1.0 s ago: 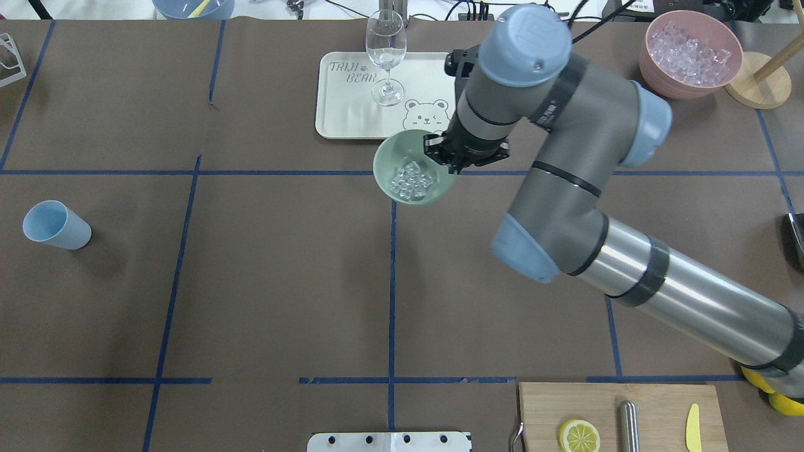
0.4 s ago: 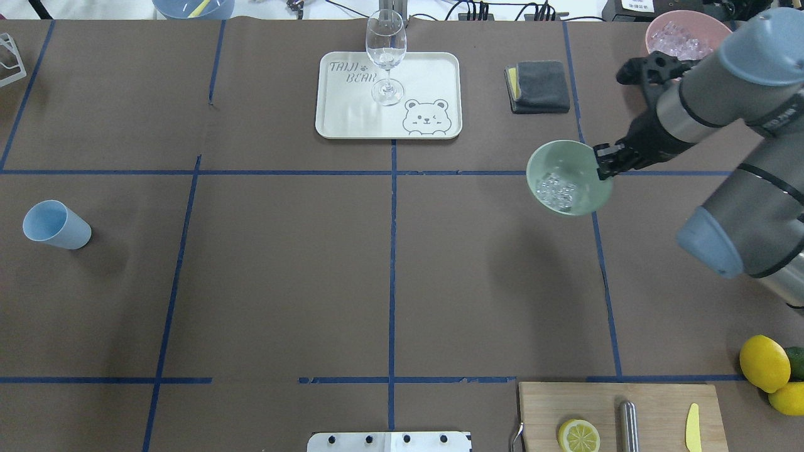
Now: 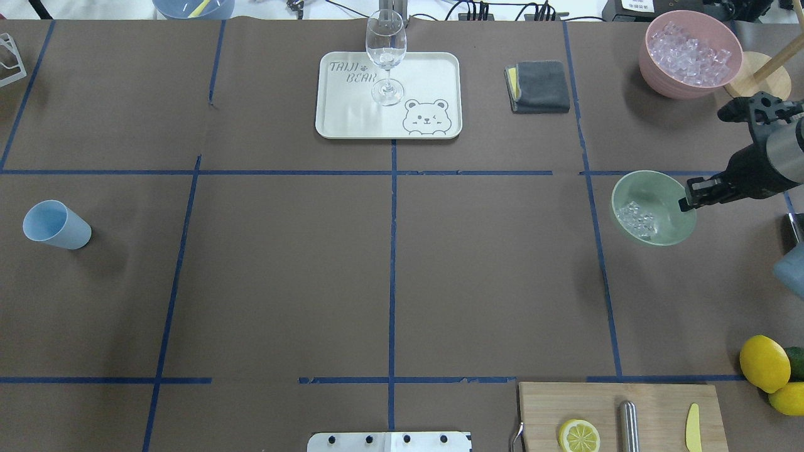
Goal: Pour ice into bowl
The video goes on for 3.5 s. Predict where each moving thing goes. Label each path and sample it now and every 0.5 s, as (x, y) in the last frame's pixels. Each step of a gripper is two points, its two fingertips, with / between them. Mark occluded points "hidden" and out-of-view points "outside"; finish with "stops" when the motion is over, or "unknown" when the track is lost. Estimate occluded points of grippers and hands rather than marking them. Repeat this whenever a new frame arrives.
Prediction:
green bowl with ice: (653, 207) (680, 229) (684, 233) stops
robot's right gripper: (678, 206)/(680, 206) (707, 229)/(709, 229) (710, 232)/(712, 232) (708, 218)/(736, 216) outside outside outside outside

